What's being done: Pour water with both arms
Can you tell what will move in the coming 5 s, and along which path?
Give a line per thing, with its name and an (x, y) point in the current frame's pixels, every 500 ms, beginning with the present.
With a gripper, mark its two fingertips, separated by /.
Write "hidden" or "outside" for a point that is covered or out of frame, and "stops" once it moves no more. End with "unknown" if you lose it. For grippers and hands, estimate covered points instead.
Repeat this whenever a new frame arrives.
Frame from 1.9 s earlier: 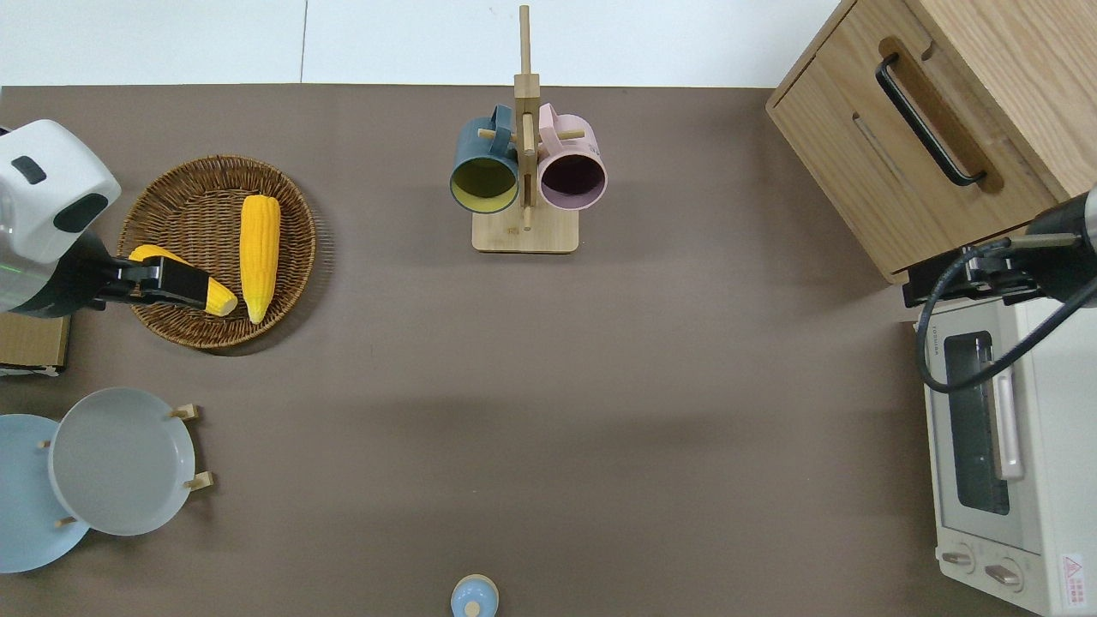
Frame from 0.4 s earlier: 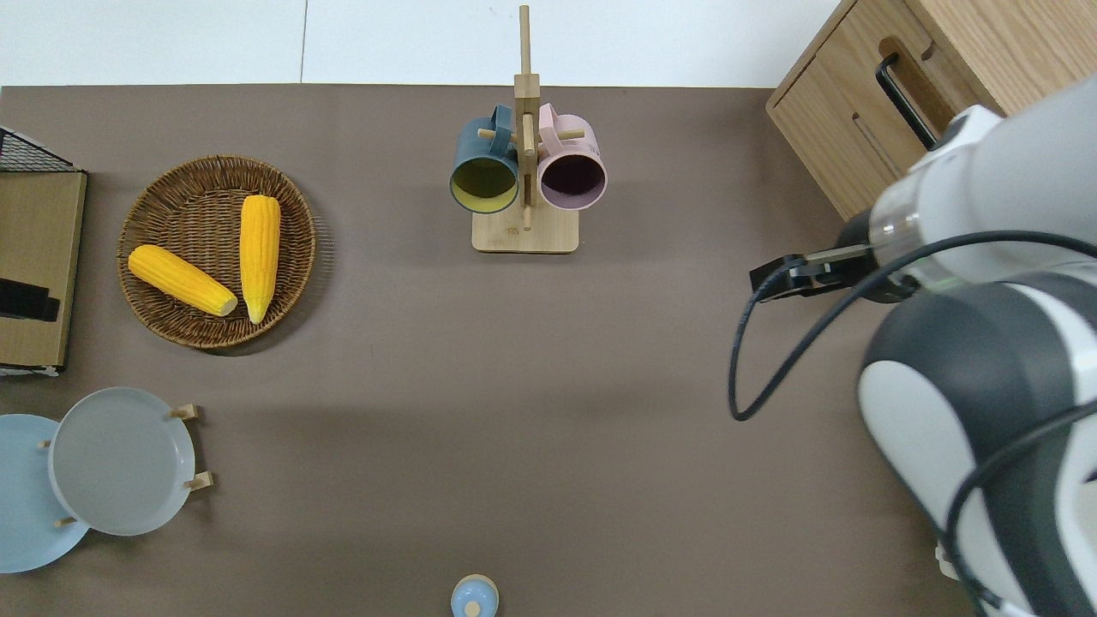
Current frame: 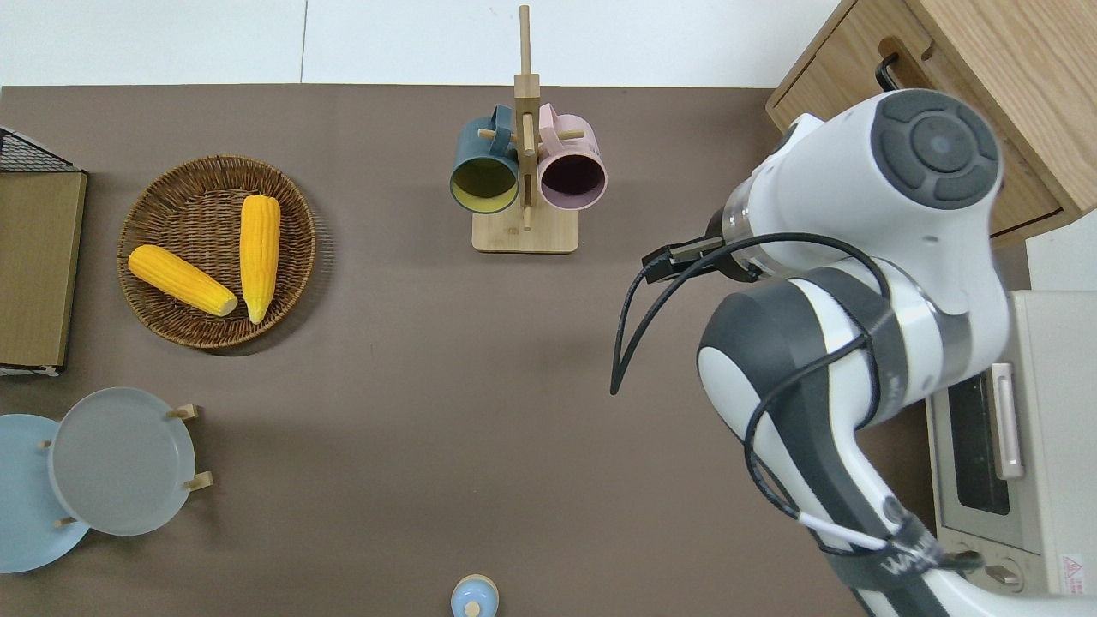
pink mug: (571, 163) (571, 163) (571, 163) (573, 160) (575, 156) (582, 151) (612, 141) (661, 136) (690, 168) (688, 245) (583, 319)
right gripper: (650, 279)/(644, 259) (587, 249)/(582, 232) (574, 226)/(566, 209) (585, 211)/(576, 191) (592, 200)/(583, 180) (600, 194)/(592, 178) (632, 183)/(624, 170) (680, 177)/(673, 163) (710, 206)/(700, 191) (706, 278)/(693, 266) (593, 343)/(579, 327)

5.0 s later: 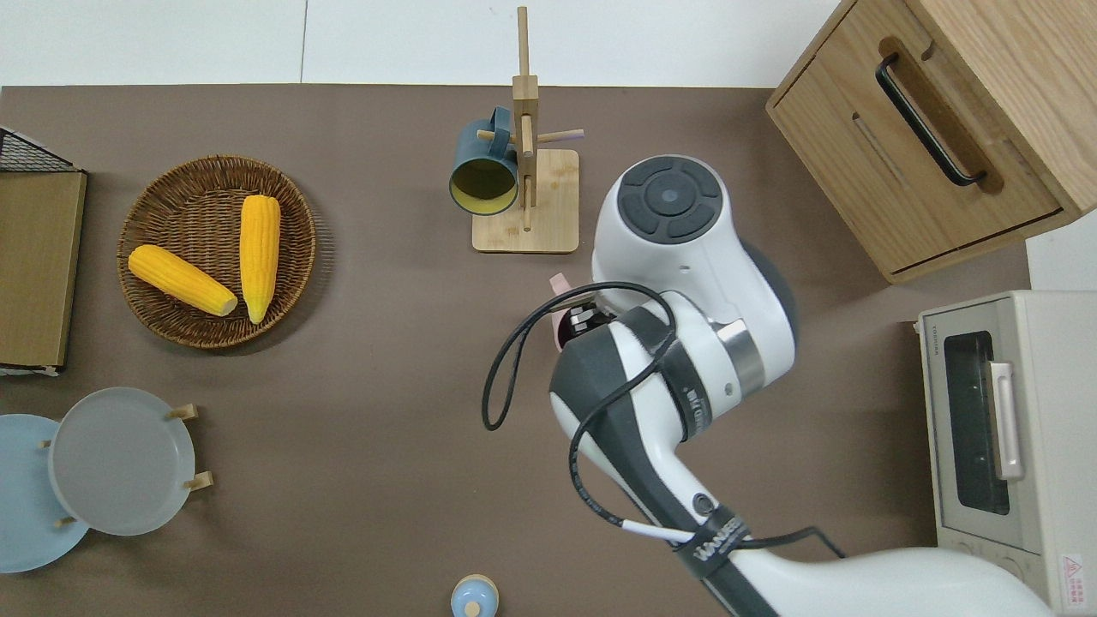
pink mug: (583, 319) (480, 383) (456, 386) (438, 385) (425, 384) stops
white and clear water bottle: hidden (10, 284) (49, 321) (91, 359) (141, 394) (215, 417) (288, 440) (335, 454) (365, 461) (395, 469) (404, 475)
left gripper: outside outside outside outside (173, 440)/(192, 395) (242, 471)/(264, 425) (312, 502)/(336, 454) (349, 512)/(381, 471) (366, 508)/(406, 480) (382, 504)/(432, 489) (385, 489)/(441, 484)
right gripper: (593, 343)/(579, 327) (481, 407)/(467, 392) (447, 403)/(442, 390) (418, 394)/(423, 383) (432, 374)/(442, 364) (559, 325)/(563, 308) (686, 275)/(684, 252) (761, 253)/(756, 226) (801, 248)/(796, 220) (840, 243)/(837, 214) (854, 242)/(850, 212)

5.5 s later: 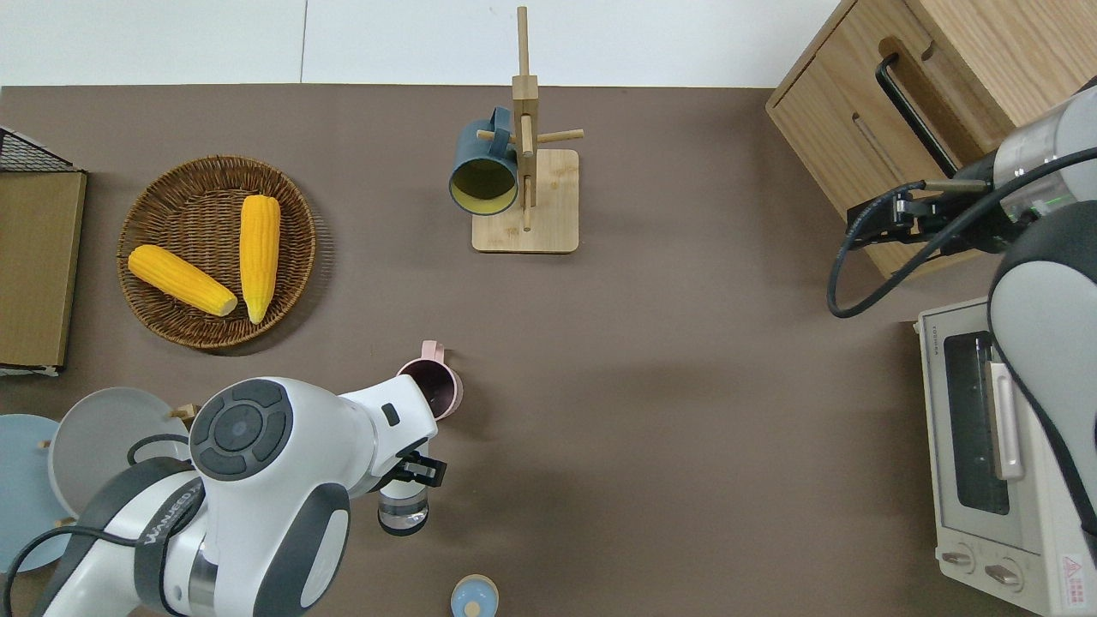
left gripper: (381, 471)/(441, 473) (376, 464)/(439, 468) (372, 455)/(438, 461) (367, 448)/(435, 457) stops

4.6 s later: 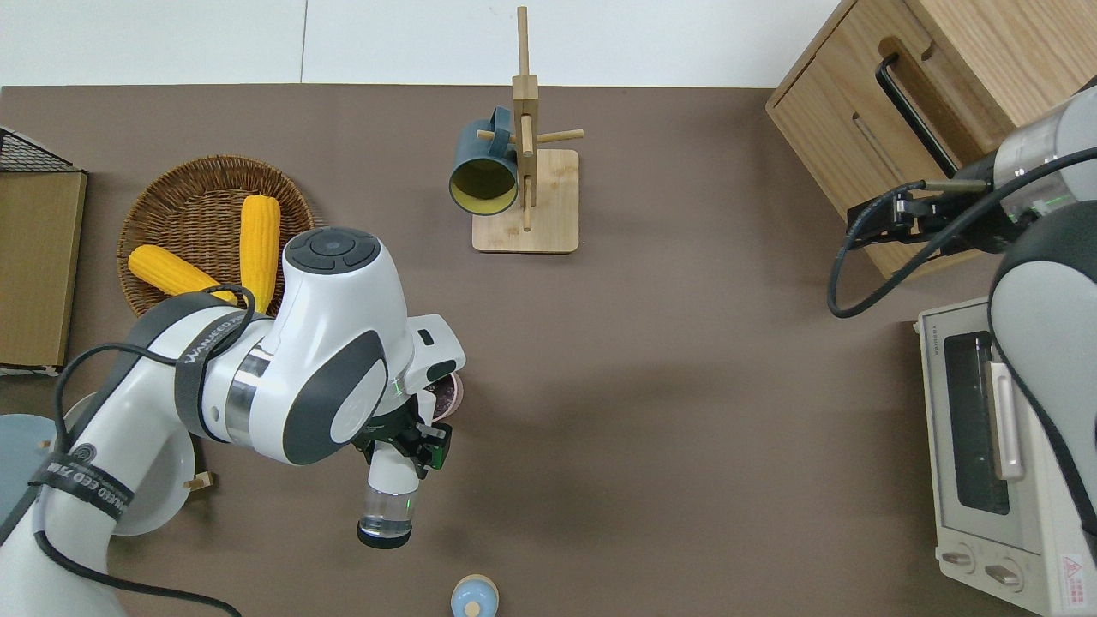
white and clear water bottle: (393, 483) (393, 482) (394, 479) (397, 471) (398, 475) (399, 473) (379, 460) (308, 408) (190, 344) (47, 301) hidden
left gripper: (363, 440)/(442, 452) (363, 440)/(442, 451) (363, 438)/(442, 448) (370, 433)/(445, 442) (375, 456)/(442, 460) (379, 483)/(441, 482) (366, 484)/(420, 475) (307, 443)/(348, 414) (202, 381)/(237, 348) (51, 324)/(73, 284) outside

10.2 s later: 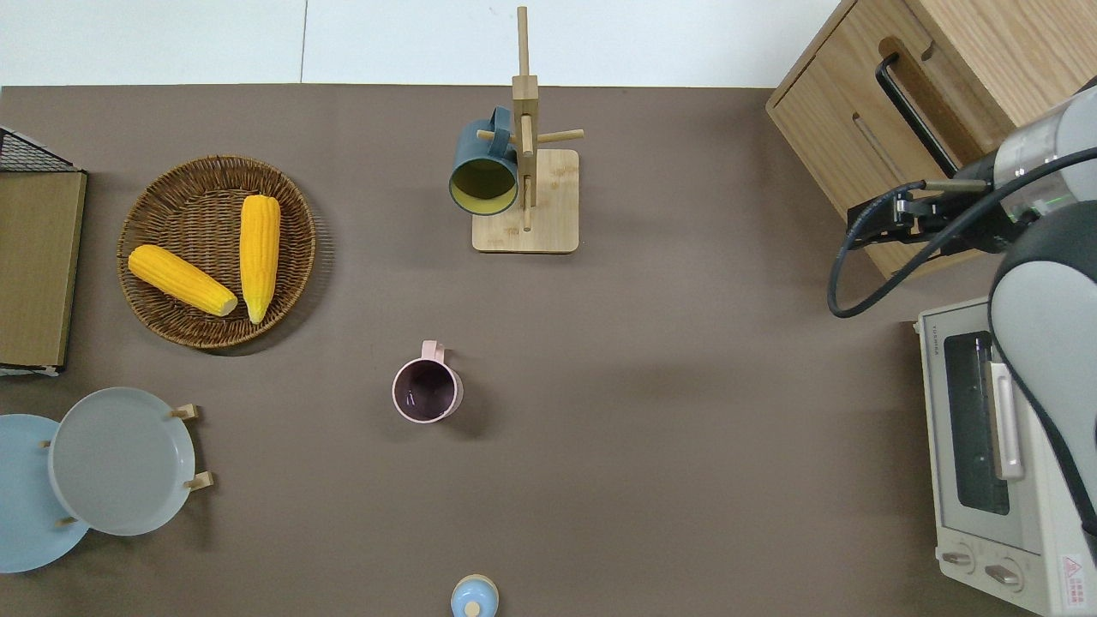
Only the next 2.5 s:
left gripper: outside outside outside outside (33, 302)/(36, 283) (71, 298)/(74, 279)

